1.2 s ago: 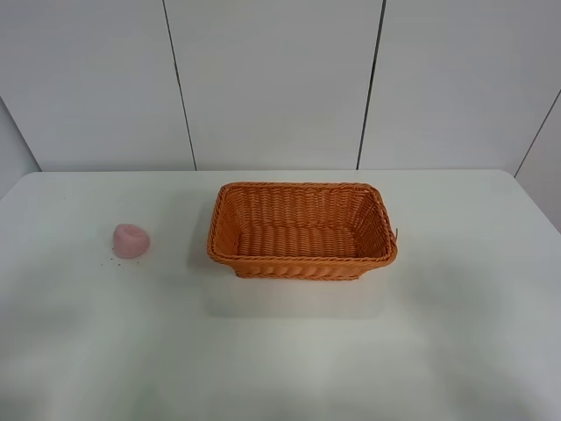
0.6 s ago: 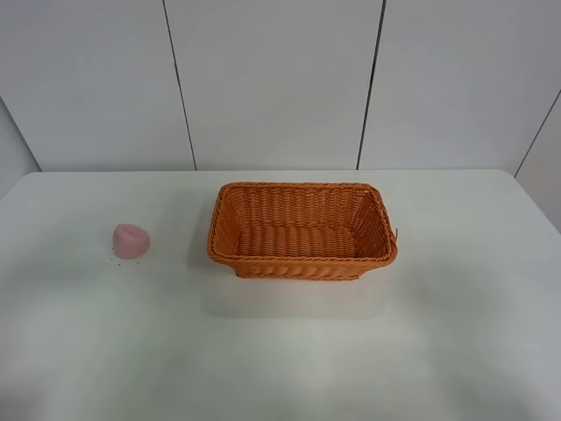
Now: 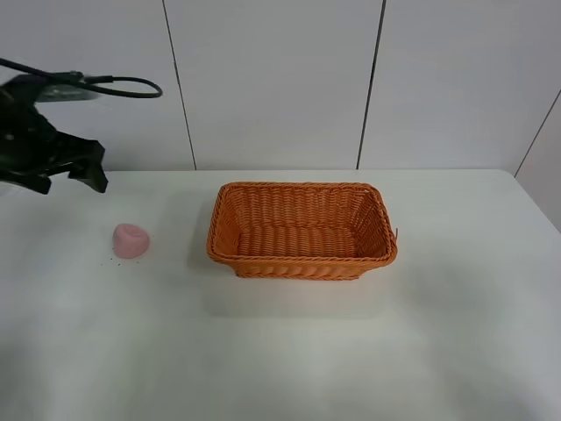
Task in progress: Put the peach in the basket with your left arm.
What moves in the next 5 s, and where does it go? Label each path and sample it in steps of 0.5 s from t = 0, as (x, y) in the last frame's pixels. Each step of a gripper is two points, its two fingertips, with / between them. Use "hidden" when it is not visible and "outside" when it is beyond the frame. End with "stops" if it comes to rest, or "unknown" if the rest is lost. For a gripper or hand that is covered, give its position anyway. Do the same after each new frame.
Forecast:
pink peach: (131, 241) (131, 240) (129, 215) (127, 190) (125, 165) (234, 185) (280, 219) (279, 231) (276, 233) stops
black robot gripper: (46, 193)/(103, 192) (99, 222)/(144, 221) (108, 205)/(139, 201) (118, 188)/(135, 181) (128, 171)/(131, 161) (234, 191)/(238, 181) (271, 218)/(294, 220) (229, 215)/(268, 222) (168, 197)/(210, 200) (108, 179)/(152, 178) (36, 191)/(95, 189)

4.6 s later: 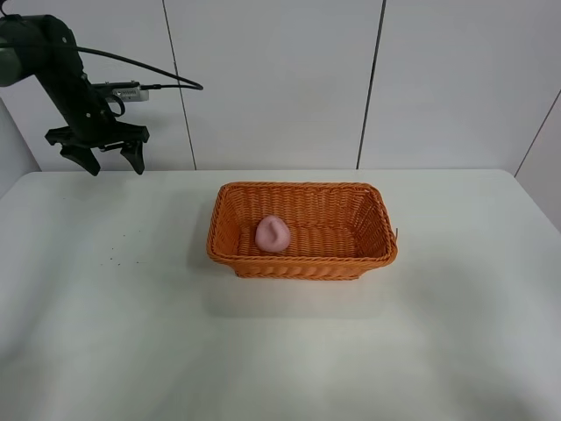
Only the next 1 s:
black robot gripper: (96, 175)/(140, 174) (21, 195)/(83, 193) outside

